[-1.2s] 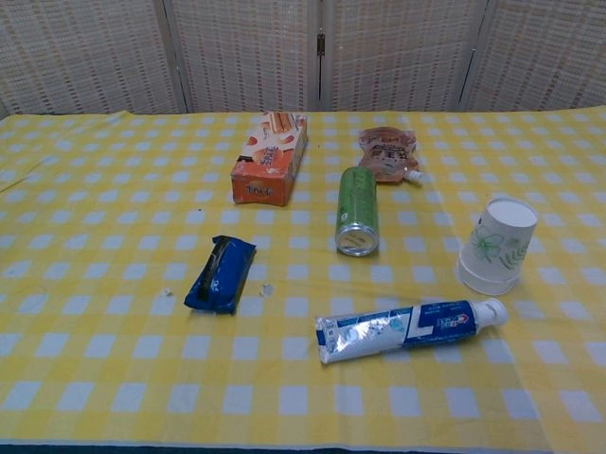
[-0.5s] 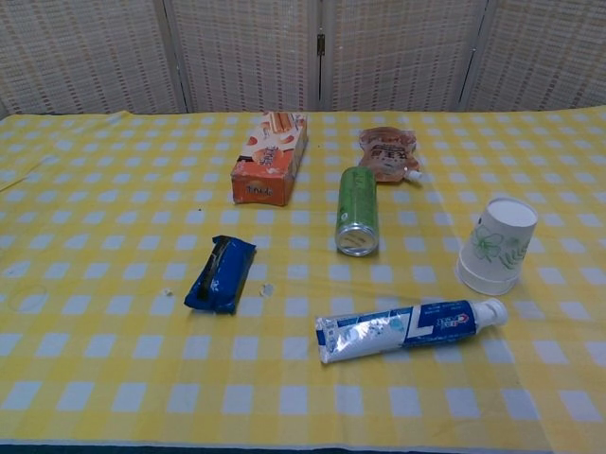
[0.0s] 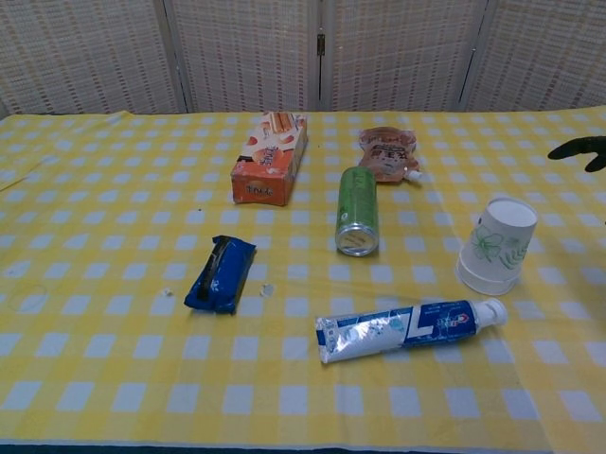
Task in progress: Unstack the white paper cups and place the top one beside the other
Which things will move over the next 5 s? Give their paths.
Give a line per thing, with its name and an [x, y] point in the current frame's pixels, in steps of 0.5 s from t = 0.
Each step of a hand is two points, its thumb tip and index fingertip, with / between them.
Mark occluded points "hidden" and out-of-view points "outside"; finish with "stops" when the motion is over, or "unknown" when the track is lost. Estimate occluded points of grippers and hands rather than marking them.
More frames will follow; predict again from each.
white paper cup with green flower print: [498, 240] [498, 240] [498, 240] [498, 240] [500, 233] [499, 194] [488, 174] [447, 208] [439, 232] [436, 244] [431, 253]
robot hand: [604, 223]/[548, 157] [536, 234]/[481, 179] [529, 235]/[478, 192] [525, 231]/[479, 199] [526, 222]/[484, 195] [533, 182]/[487, 155] [525, 157]/[476, 130] [478, 193]/[436, 168] [465, 219]/[426, 195] [461, 227]/[421, 200] [456, 231]/[416, 201]

